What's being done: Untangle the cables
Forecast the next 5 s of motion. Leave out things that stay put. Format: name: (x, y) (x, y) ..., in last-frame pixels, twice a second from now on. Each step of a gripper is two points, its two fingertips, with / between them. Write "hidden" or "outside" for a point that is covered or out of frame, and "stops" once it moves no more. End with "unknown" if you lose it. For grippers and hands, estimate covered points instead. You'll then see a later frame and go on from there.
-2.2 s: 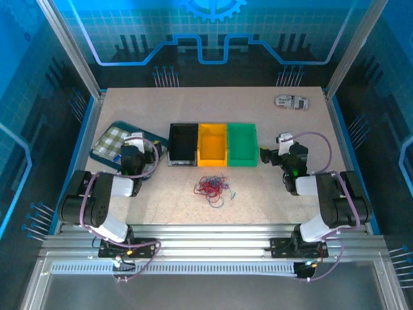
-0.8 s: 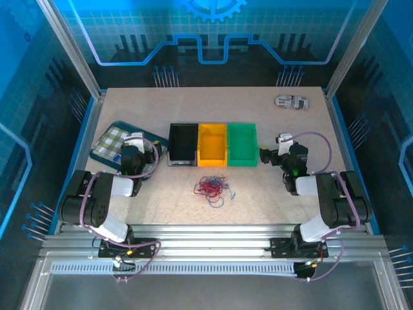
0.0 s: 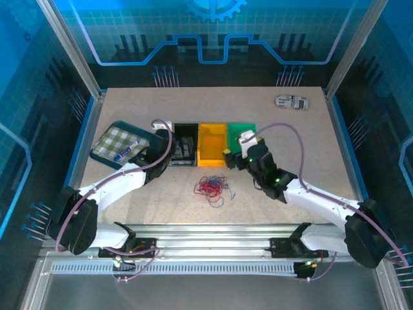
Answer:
blue cable: (221, 187) (221, 187) (221, 187) (222, 187) (235, 174) (249, 162) (262, 145) (278, 128) (308, 120) (339, 113) (288, 120)
blue cable: (214, 193) (214, 193) (214, 193) (212, 192) (209, 187) (206, 181) (202, 177) (197, 175) (196, 174) (194, 173) (197, 174)
red cable: (208, 189) (208, 189) (208, 190) (209, 189) (205, 185) (201, 181) (197, 178) (193, 176) (191, 175) (189, 175) (194, 174)
red cable: (212, 187) (212, 187) (212, 187) (214, 186) (216, 183) (218, 179) (215, 176) (209, 175) stops
purple cable: (214, 184) (214, 184) (215, 183) (216, 182) (220, 178) (225, 175) (223, 172) (217, 171) (216, 173) (215, 174) (218, 175)
robot's left gripper: (164, 141)/(186, 140) (187, 170)/(206, 177) (196, 182)/(212, 192) (199, 184)/(210, 191) (203, 185)/(203, 185) (195, 181)/(195, 181) (185, 177)/(185, 177) (180, 176)/(180, 176) (172, 177)/(172, 177) (170, 178)/(170, 178) (183, 176)/(183, 176)
robot's right gripper: (229, 149)/(251, 140) (226, 181)/(239, 173) (229, 191)/(241, 186) (235, 191)/(238, 190) (248, 170)/(248, 170) (286, 140)/(286, 140) (295, 129)/(295, 129) (304, 101)/(304, 101) (335, 95)/(335, 95) (358, 97)/(358, 97) (310, 89)/(310, 89)

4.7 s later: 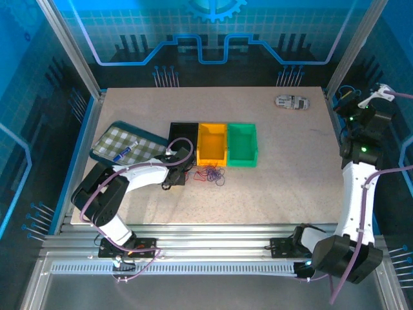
blue cable: (334, 114) (272, 119) (265, 103) (258, 109) (252, 116) (247, 125) (245, 131) (243, 135) stops
red cable: (188, 175) (196, 174) (196, 174) (197, 173) (197, 173) (197, 173) (197, 173) (197, 173) (197, 173) (197, 173) (199, 176)
red cable: (204, 174) (208, 174) (209, 174) (209, 174) (209, 174) (209, 174) (209, 174) (209, 174) (209, 174) (209, 174) (212, 176)
purple cable: (215, 174) (219, 176) (219, 176) (220, 176) (220, 176) (220, 176) (220, 176) (220, 176) (220, 176) (221, 176) (224, 174)
robot's left gripper: (171, 177)/(171, 177) (186, 175)/(186, 175) (187, 176)/(187, 176) (187, 175)/(187, 175) (188, 175)/(188, 175) (188, 174)/(188, 174) (188, 175)/(188, 175) (188, 175)/(188, 175) (188, 174)/(188, 174) (189, 175)/(189, 175) (192, 174)/(195, 175)
robot's right gripper: (350, 95)/(350, 95) (290, 83)/(290, 83) (286, 68)/(286, 68) (280, 70)/(280, 70) (258, 98)/(258, 98) (255, 118)/(255, 118) (260, 133)/(260, 133) (243, 140)/(245, 140) (240, 131)/(254, 131) (229, 146)/(241, 143) (208, 175)/(217, 169)

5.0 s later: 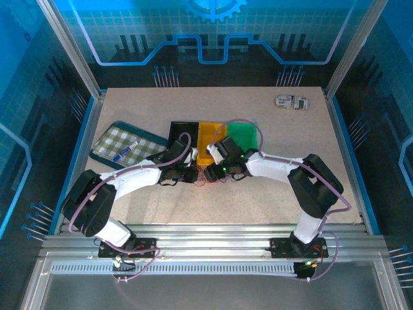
blue cable: (200, 173) (200, 173) (200, 173) (200, 173) (200, 173) (201, 173) (203, 172) (201, 169) (194, 160) (180, 150) (165, 147)
red cable: (199, 176) (199, 177) (199, 177) (199, 177) (200, 177) (202, 176) (203, 176) (201, 173) (196, 170) (188, 169) (177, 170)
red cable: (212, 176) (213, 177) (214, 178) (215, 178) (216, 178) (217, 178) (217, 178) (219, 178) (221, 176) (223, 175) (227, 174)
purple cable: (224, 174) (224, 174) (225, 174) (226, 174) (227, 174) (228, 174) (229, 175) (231, 176) (234, 176) (237, 176) (240, 176)
robot's left gripper: (192, 175)/(195, 175) (184, 173)/(194, 174) (190, 166)/(198, 167) (195, 176)/(203, 178) (193, 178)/(201, 180) (193, 175)/(200, 177) (198, 170)/(204, 171) (201, 169)/(201, 169) (179, 148)/(179, 148) (174, 142)/(174, 142) (157, 130)/(157, 130)
robot's right gripper: (208, 175)/(217, 169) (207, 176)/(216, 171) (208, 177)/(216, 172) (209, 177)/(217, 172) (210, 177)/(218, 172) (211, 177)/(219, 173) (211, 178)/(219, 173) (213, 179)/(221, 174) (220, 176)/(228, 173) stops

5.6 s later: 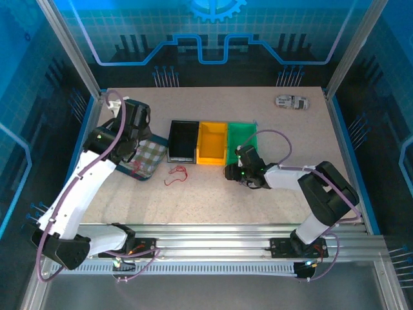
blue cable: (146, 143) (163, 154) (181, 164) (197, 173) (206, 164) (195, 154) (204, 133) (224, 106) (244, 112) (250, 107) (252, 100)
red cable: (165, 172) (170, 174) (175, 175) (180, 177) (182, 180) (187, 183) stops
robot's left gripper: (135, 126)/(135, 126) (164, 136)/(164, 136) (191, 159)/(191, 159) (194, 161)/(194, 161) (203, 151)/(203, 151) (215, 131)/(215, 131) (217, 118)/(217, 118) (223, 97)/(223, 97) (247, 94)/(247, 94) (255, 84)/(255, 84) (254, 68)/(254, 68)
robot's right gripper: (229, 172)/(238, 172) (227, 172)/(237, 171) (226, 170)/(236, 169) (223, 171)/(236, 168) (219, 162)/(233, 154) (218, 166)/(230, 160) (219, 168)/(231, 163) (238, 165)/(252, 164) (259, 157)/(273, 160) (256, 160)/(269, 162) (254, 162)/(266, 164)

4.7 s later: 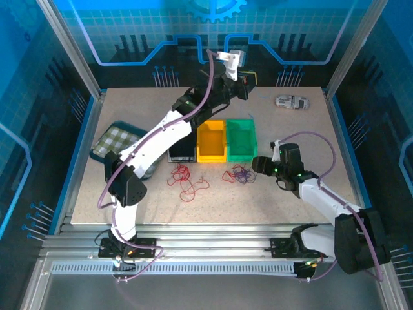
blue cable: (248, 101) (254, 99) (253, 116) (244, 129) (243, 138) stops
robot's left gripper: (254, 76)/(254, 76) (254, 77)/(254, 77) (251, 100)/(251, 100) (241, 116)/(241, 116) (248, 137)/(248, 137) (248, 142)/(249, 142) (236, 124)/(249, 124) (179, 130)/(191, 124) (164, 143)/(175, 135) (164, 138)/(175, 130) (164, 138)/(175, 130)
robot's right gripper: (254, 161)/(267, 163) (254, 162)/(266, 164) (254, 162)/(267, 164) (255, 162)/(267, 164) (255, 162)/(268, 164) (255, 163)/(268, 164) (255, 159)/(267, 160) (249, 130)/(260, 133) (247, 113)/(255, 114) (247, 117)/(255, 118) (247, 117)/(252, 117)

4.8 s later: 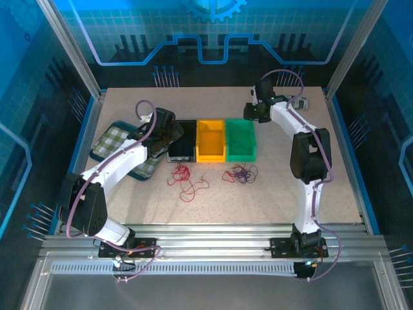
red cable: (232, 176) (232, 176) (232, 176) (232, 176) (232, 176) (232, 176) (232, 176) (231, 176) (229, 176) (224, 174) (209, 168)
purple cable: (244, 174) (244, 174) (244, 174) (244, 174) (244, 174) (244, 174) (244, 174) (243, 175) (241, 175) (235, 175) (219, 172)
robot's left gripper: (164, 138)/(175, 129) (163, 138)/(175, 130) (165, 137)/(177, 129) (166, 142)/(177, 134) (166, 141)/(178, 134) (169, 139)/(180, 132) (171, 140)/(182, 133) (174, 141)/(184, 135) (179, 147)/(190, 143) (179, 147)/(190, 144) (177, 156)/(190, 154)
robot's right gripper: (247, 115)/(253, 116) (250, 115)/(250, 115) (245, 120)/(245, 120) (244, 138)/(244, 138) (237, 141)/(238, 141) (235, 131)/(243, 130) (235, 125)/(247, 125) (225, 153)/(236, 150) (223, 179)/(232, 175) (220, 178)/(220, 178) (207, 170)/(207, 170)

